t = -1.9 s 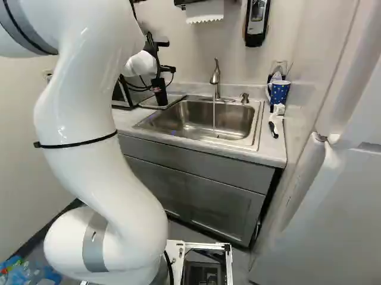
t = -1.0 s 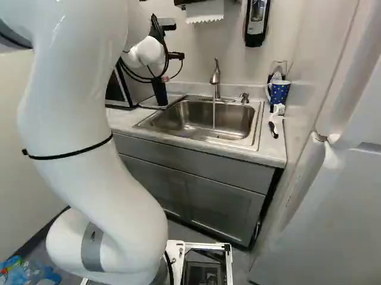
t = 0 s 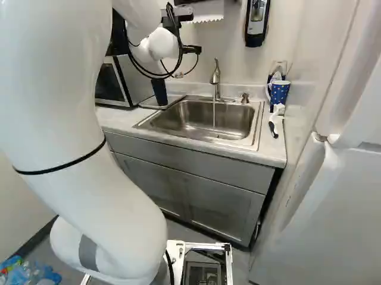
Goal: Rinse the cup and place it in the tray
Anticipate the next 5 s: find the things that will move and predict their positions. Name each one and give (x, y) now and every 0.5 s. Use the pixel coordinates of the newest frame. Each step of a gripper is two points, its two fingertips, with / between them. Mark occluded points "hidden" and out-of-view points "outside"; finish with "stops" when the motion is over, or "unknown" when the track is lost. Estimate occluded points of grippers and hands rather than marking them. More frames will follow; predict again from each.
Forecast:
robot gripper: (173, 50)/(200, 50) (182, 50)/(209, 50) (188, 50)/(215, 50) (190, 48)/(218, 48) (191, 45)/(219, 45) (190, 46)/(220, 44) (189, 48)/(220, 45) (189, 49)/(220, 46) (189, 52)/(219, 50) (189, 54)/(218, 53) (188, 55)/(218, 54)

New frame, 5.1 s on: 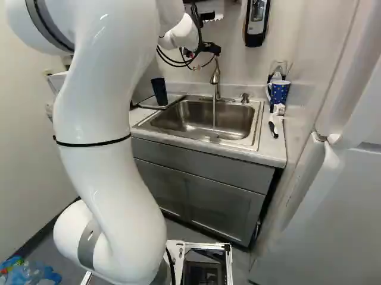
robot gripper: (188, 55)/(218, 55) (188, 55)/(218, 55) (188, 57)/(217, 56) (186, 59)/(215, 58) (184, 60)/(213, 59) (181, 58)/(209, 57) (178, 62)/(205, 61) (176, 72)/(205, 72) (177, 85)/(205, 84) (179, 90)/(207, 89) (179, 91)/(208, 89)

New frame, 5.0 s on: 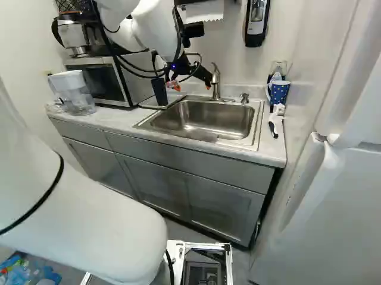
metal faucet handle: (215, 66) (217, 66) (221, 65) (224, 63) (226, 62) stops
robot gripper: (179, 91)/(208, 89) (179, 91)/(208, 90) (179, 91)/(208, 90) (179, 91)/(208, 90) (179, 91)/(208, 90) (179, 91)/(208, 90) (179, 91)/(208, 90) (177, 93)/(207, 92) (174, 98)/(204, 98) (170, 105)/(200, 105) (167, 112)/(197, 113)

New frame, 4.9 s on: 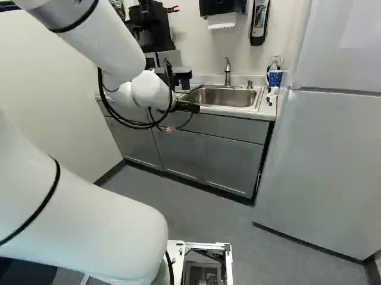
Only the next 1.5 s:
robot gripper: (167, 110)/(197, 112) (165, 119)/(195, 121) (163, 128)/(192, 129) (162, 133)/(190, 135)

